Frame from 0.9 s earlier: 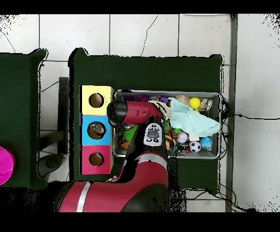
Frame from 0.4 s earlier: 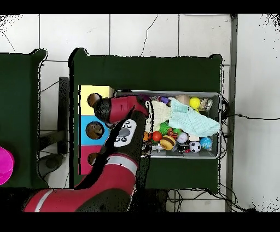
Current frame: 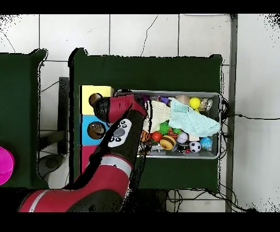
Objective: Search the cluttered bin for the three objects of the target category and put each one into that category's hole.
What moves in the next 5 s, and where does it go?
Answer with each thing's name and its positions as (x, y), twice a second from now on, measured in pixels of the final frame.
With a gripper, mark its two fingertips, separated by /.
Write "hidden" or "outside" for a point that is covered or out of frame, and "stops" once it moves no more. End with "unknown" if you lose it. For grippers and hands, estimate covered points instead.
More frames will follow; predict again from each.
gripper: (136, 123)/(140, 129) (137, 121)/(140, 127) (136, 112)/(140, 118) (135, 112)/(139, 119) (135, 115)/(136, 116) (134, 116)/(134, 116) (134, 116)/(134, 116) (135, 114)/(135, 114) (135, 112)/(135, 112) (137, 111)/(137, 111) (143, 111)/(143, 111)

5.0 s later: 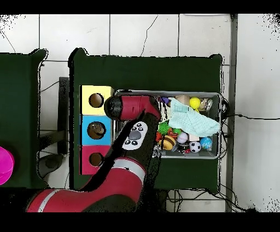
purple fuzzy toy: hidden (142, 100) (142, 100) (142, 100) (143, 99) (145, 98) (147, 98) (150, 95) stops
gripper: (143, 111)/(143, 111) (141, 111)/(141, 111) (136, 110)/(136, 110) (138, 106)/(138, 106) (141, 100)/(141, 100) (142, 96)/(142, 96) (144, 96)/(144, 96) (147, 91)/(147, 91) (148, 89)/(148, 89) (145, 87)/(145, 87) (143, 87)/(143, 87)

